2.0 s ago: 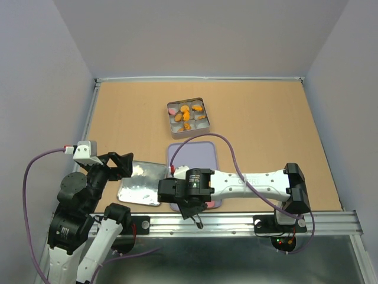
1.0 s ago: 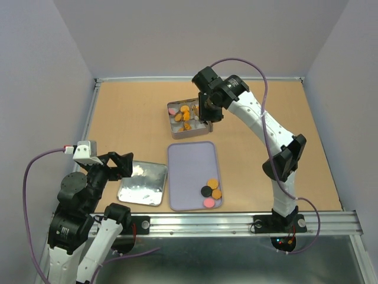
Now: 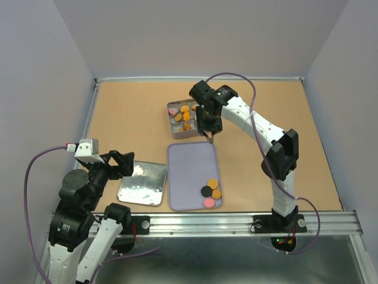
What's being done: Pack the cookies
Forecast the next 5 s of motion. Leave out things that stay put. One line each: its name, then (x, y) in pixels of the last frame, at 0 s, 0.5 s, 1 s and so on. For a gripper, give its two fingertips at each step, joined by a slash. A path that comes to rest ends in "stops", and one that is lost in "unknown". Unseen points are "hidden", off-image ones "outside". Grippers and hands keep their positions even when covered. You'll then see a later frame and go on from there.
metal tongs: (206, 129) (213, 117) (227, 129) (235, 145) (242, 160) (243, 163) stops
robot's left gripper: (111, 153)/(133, 152) (111, 153)/(133, 152) (112, 153)/(133, 152) (113, 152)/(134, 151) (116, 151)/(136, 150) (126, 154)/(146, 151) (144, 182)/(159, 180) (150, 187)/(165, 185) (152, 189)/(164, 187) (154, 190)/(164, 189) (165, 188)/(166, 188)
robot's right gripper: (203, 135)/(212, 134) (210, 121)/(221, 121) (238, 144)/(248, 145) (240, 161)/(250, 163) (238, 168)/(253, 171) (237, 160)/(252, 164) (238, 146)/(254, 150) (240, 153)/(256, 156) (242, 157)/(258, 160) stops

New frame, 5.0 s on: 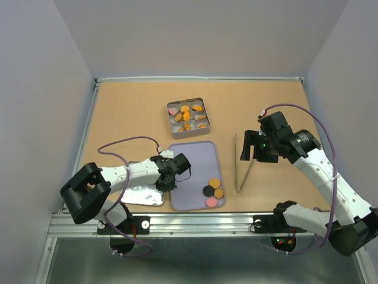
tin lid with rabbit picture: (144, 183) (146, 180) (160, 112) (160, 86) (182, 89) (188, 87) (188, 89) (190, 96) (195, 94) (194, 100) (193, 112)
robot's left gripper: (165, 188)/(166, 188) (166, 180)/(166, 180) (174, 110)/(174, 110) (157, 98)/(157, 98) (176, 105)/(176, 105) (171, 108)/(171, 108) (165, 104)/(163, 106) (166, 111)/(166, 109) (155, 118)/(157, 113) (154, 105)/(167, 98) (160, 115)/(171, 110)
robot's right gripper: (242, 158)/(258, 159) (241, 157)/(258, 159) (212, 126)/(222, 132) (211, 81)/(204, 90) (218, 74)/(205, 82) (219, 79)/(215, 81) (222, 77)/(220, 78) (224, 84)/(223, 84) (225, 76)/(224, 77) (212, 90)/(211, 91) (210, 106)/(210, 106)

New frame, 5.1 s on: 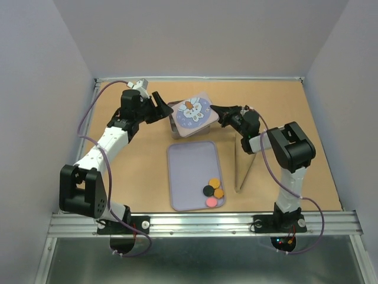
tin lid with rabbit picture: (193, 114) (195, 117) (195, 115) (194, 114) (192, 114) (192, 114) (190, 115) (187, 114) (185, 112) (183, 109) (183, 108)
square cookie tin: (188, 118) (188, 118) (189, 118) (189, 118) (188, 118) (187, 118) (185, 117) (183, 117) (184, 115) (183, 113) (183, 112)
robot's left gripper: (161, 114)/(172, 110) (163, 121)/(174, 117) (168, 121)/(178, 118) (173, 120)/(182, 118) (169, 117)/(179, 114) (160, 114)/(171, 111) (160, 122)/(173, 119) (163, 124)/(176, 121) (163, 123)/(176, 119) (164, 122)/(176, 117) (165, 121)/(177, 116)
robot's right gripper: (210, 106)/(210, 106) (212, 112)/(211, 113) (213, 110)/(212, 111) (209, 110)/(207, 113) (209, 110)/(206, 116) (206, 113)/(205, 119) (202, 114)/(202, 120) (197, 107)/(199, 112) (194, 106)/(197, 111) (192, 102)/(195, 107) (189, 100)/(195, 109)

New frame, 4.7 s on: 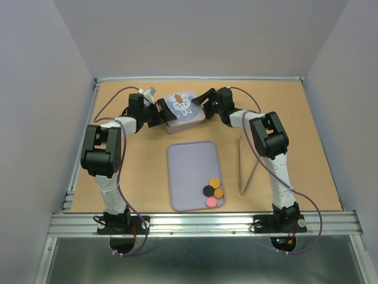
tin lid with rabbit picture: (183, 108) (182, 107) (181, 106) (181, 105) (176, 105) (170, 104) stops
square cookie tin: (183, 112) (182, 111) (181, 110) (181, 109) (176, 108) (170, 107) stops
robot's left gripper: (165, 121)/(177, 117) (165, 120)/(177, 116) (166, 120)/(179, 117) (167, 120)/(179, 116) (165, 120)/(178, 116) (153, 112)/(167, 106) (150, 113)/(165, 107) (141, 111)/(156, 105) (136, 76)/(151, 69) (142, 87)/(153, 80) (148, 76)/(148, 76)
robot's right gripper: (191, 102)/(196, 111) (188, 100)/(195, 109) (186, 96)/(194, 105) (183, 92)/(192, 102) (182, 91)/(190, 101) (176, 93)/(184, 103) (177, 91)/(186, 102) (189, 87)/(196, 98) (208, 90)/(216, 101) (198, 116)/(199, 116) (194, 118)/(194, 119)

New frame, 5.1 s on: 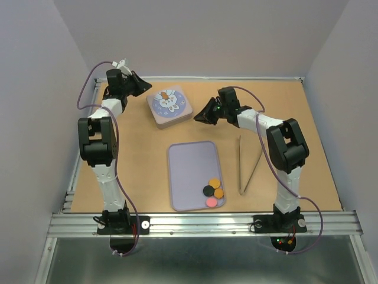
robot's left gripper: (151, 84)/(151, 84) (155, 88)/(155, 88) (154, 91)/(154, 91) (151, 94)/(151, 94) (149, 89)/(149, 89) (146, 92)/(146, 92) (145, 93)/(145, 93) (144, 93)/(144, 93) (132, 72)/(137, 70) (137, 86)/(152, 81) (117, 124)/(135, 118)
robot's right gripper: (193, 119)/(194, 119) (193, 122)/(194, 122) (193, 127)/(193, 128) (192, 125)/(192, 125) (193, 120)/(193, 120) (183, 92)/(183, 92) (193, 108)/(193, 108) (193, 94)/(193, 95) (200, 72)/(205, 79) (217, 95)/(223, 100) (232, 125)/(240, 126)

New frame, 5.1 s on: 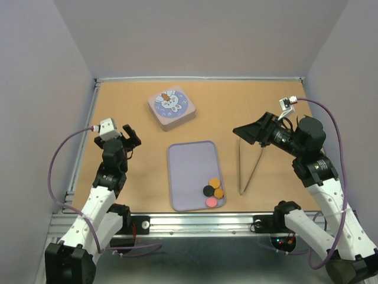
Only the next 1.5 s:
robot's left gripper: (114, 136)/(132, 129) (112, 141)/(131, 135) (114, 126)/(133, 123) (114, 129)/(133, 126)
robot's right gripper: (233, 129)/(242, 130) (240, 128)/(251, 133) (239, 131)/(252, 137) (243, 132)/(258, 139)

